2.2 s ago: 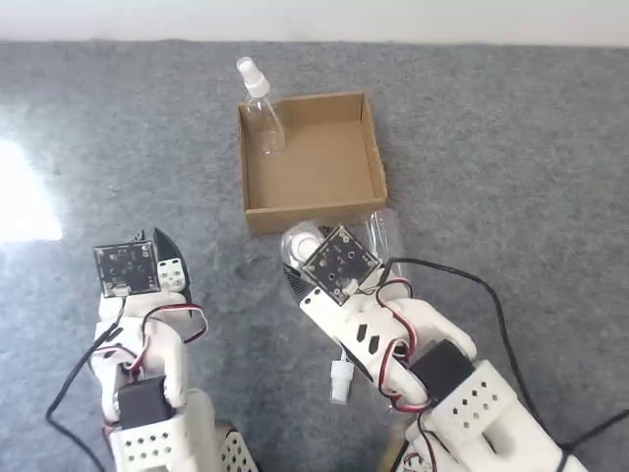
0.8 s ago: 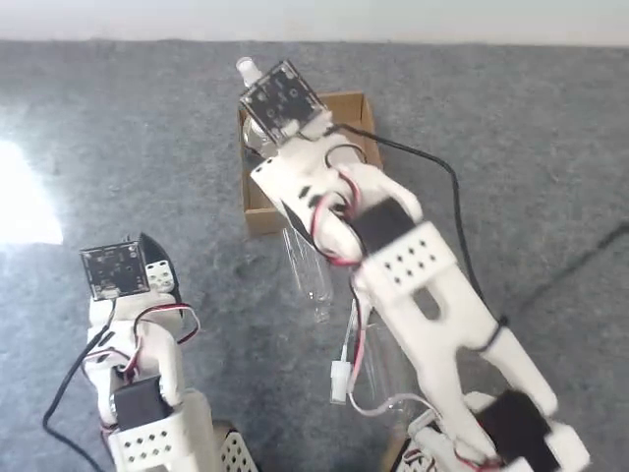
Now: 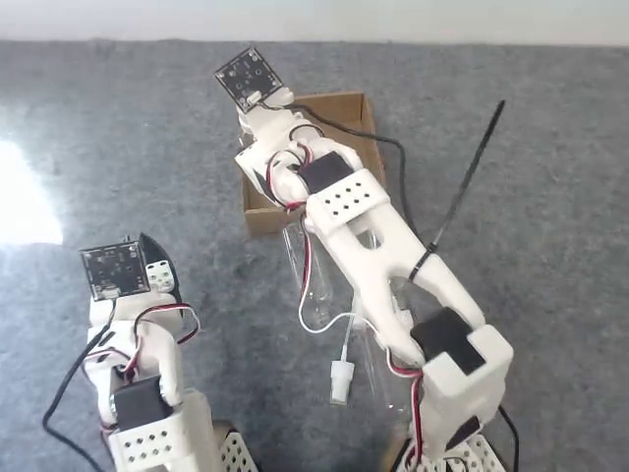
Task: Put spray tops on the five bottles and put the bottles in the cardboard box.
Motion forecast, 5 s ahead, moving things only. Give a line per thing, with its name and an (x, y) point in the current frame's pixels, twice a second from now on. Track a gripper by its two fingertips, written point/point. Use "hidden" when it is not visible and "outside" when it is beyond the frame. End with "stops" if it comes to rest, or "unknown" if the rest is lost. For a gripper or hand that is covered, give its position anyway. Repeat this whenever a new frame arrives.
clear bottle with white spray top: (261, 123) (266, 127) (267, 128) (269, 130) (272, 132) (275, 135) stops
right gripper: (247, 144)/(279, 122) (252, 149)/(283, 129) (252, 150)/(284, 130) (254, 152)/(286, 133) (259, 155)/(290, 137) (263, 158)/(294, 142) (265, 161)/(298, 145) (267, 166)/(303, 148) (274, 171)/(311, 152) (284, 174)/(323, 154) (295, 178)/(335, 157)

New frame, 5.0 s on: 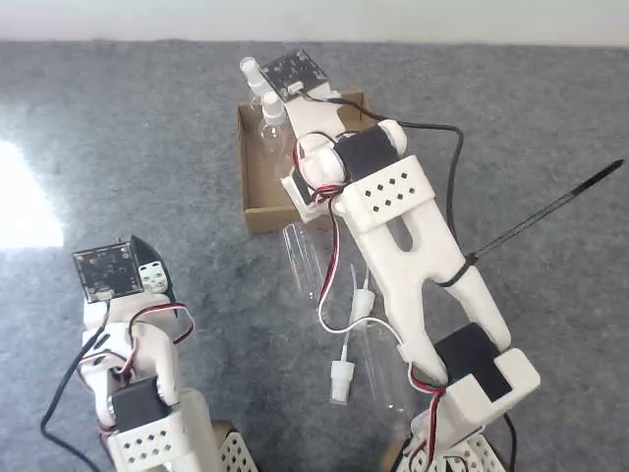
clear open bottle: (387, 252) (387, 252) (387, 252) (387, 252) (386, 252) (384, 252) (395, 252) (427, 249) (437, 243) (459, 247) (476, 271)
white spray top with tube: hidden (397, 311) (397, 311) (397, 311) (397, 311) (396, 313) (401, 315) (419, 347) (406, 350) (403, 350) (405, 360)
clear open bottle: (387, 378) (387, 378) (387, 378) (387, 378) (387, 378) (386, 378) (387, 378) (392, 375) (380, 379) (375, 380) (371, 383)
right gripper: (295, 178)/(335, 157) (329, 193)/(370, 177) (337, 221)/(378, 208) (353, 240)/(394, 230) (363, 243)/(401, 235) (366, 244)/(400, 237) (379, 239)/(413, 237) (413, 237)/(446, 243) (437, 220)/(461, 243) (471, 223)/(483, 257) (494, 252)/(495, 287)

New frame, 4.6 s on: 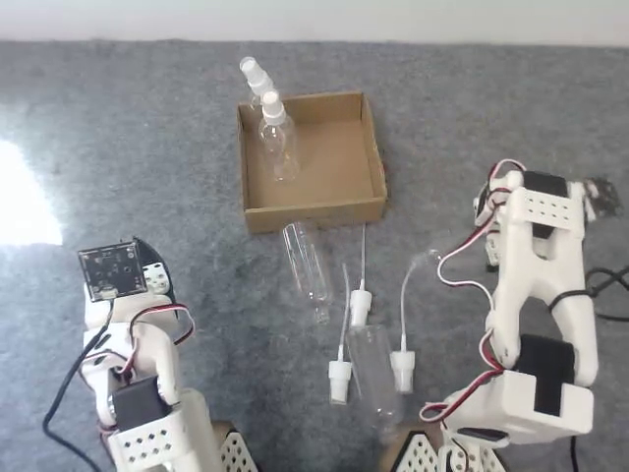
clear open bottle: (464, 248) (479, 277) (478, 287) (478, 290) (478, 289) (478, 289) (477, 289) (476, 290) (475, 290) (478, 290) (480, 289)
white spray top with tube: (403, 350) (406, 362) (407, 367) stops
right gripper: (479, 225)/(487, 261) (498, 259)/(497, 294) (499, 263)/(497, 303) (496, 249)/(502, 293) (485, 248)/(510, 276) (469, 263)/(517, 262) (468, 276)/(507, 261) (467, 289)/(497, 261) (466, 303)/(487, 261) (468, 305)/(491, 264) (470, 307)/(494, 268)

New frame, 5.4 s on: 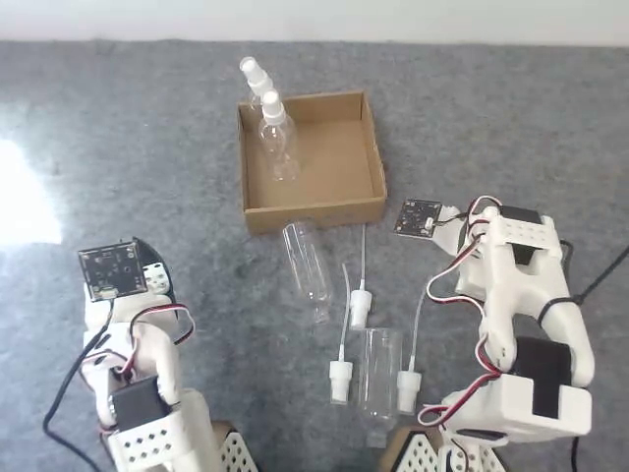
clear open bottle: (483, 289) (483, 289) (484, 290) (485, 292) (487, 293) (488, 291) (490, 290) (492, 289) (493, 292) (486, 286) (466, 262)
right gripper: (472, 309)/(496, 271) (467, 305)/(500, 273) (466, 305)/(501, 274) (467, 307)/(500, 276) (468, 307)/(502, 276) (467, 304)/(501, 272) (468, 299)/(498, 269) (471, 296)/(496, 268) (470, 296)/(496, 269) (460, 286)/(488, 261) (444, 262)/(475, 242)

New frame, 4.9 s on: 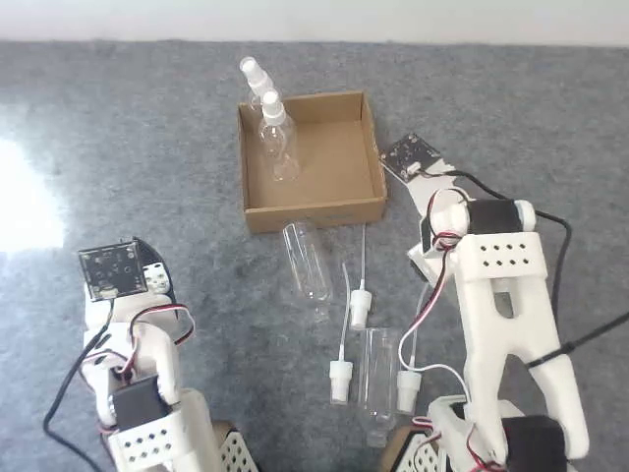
clear open bottle: (469, 265) (458, 253) (454, 251) hidden hidden hidden (482, 252) (486, 253) (487, 253) (497, 251) (505, 249)
left gripper: (123, 239)/(134, 237) (123, 239)/(134, 237) (125, 239)/(136, 237) (131, 238)/(142, 236) (152, 240)/(191, 240) (204, 247)/(255, 262) (250, 264)/(303, 289) (276, 291)/(319, 321) (300, 321)/(339, 353) (313, 333)/(350, 364) (318, 336)/(353, 365)
right gripper: (445, 265)/(476, 243) (438, 252)/(474, 239) (440, 249)/(477, 241) (452, 250)/(489, 244) (460, 251)/(498, 248) (463, 253)/(500, 251) (463, 250)/(500, 250) (468, 248)/(506, 251) (470, 248)/(507, 252) (480, 245)/(517, 250) (487, 242)/(525, 249)

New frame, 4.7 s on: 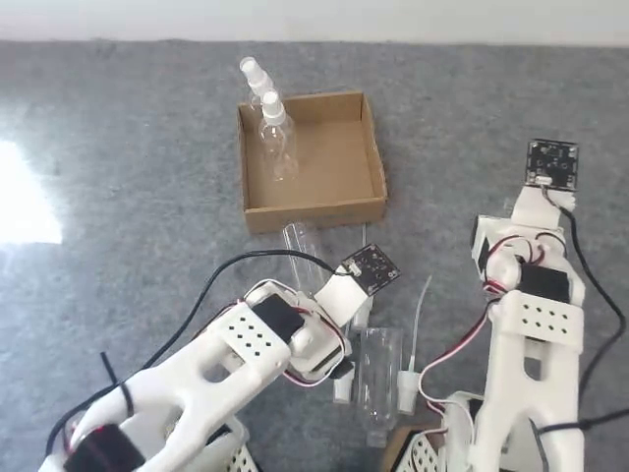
white spray top with tube: (344, 360) (345, 360) (345, 360) (345, 360) (343, 360) (328, 358) (300, 352) (283, 339) (263, 331) (240, 337) (215, 340)
left gripper: (316, 336)/(353, 367) (319, 336)/(353, 364) (322, 335)/(354, 361) (323, 334)/(353, 359) (325, 328)/(349, 348) (328, 323)/(340, 334) (321, 323)/(328, 328) (292, 304)/(299, 308) (257, 292)/(265, 295) (210, 292)/(218, 294) (164, 295)/(172, 296)

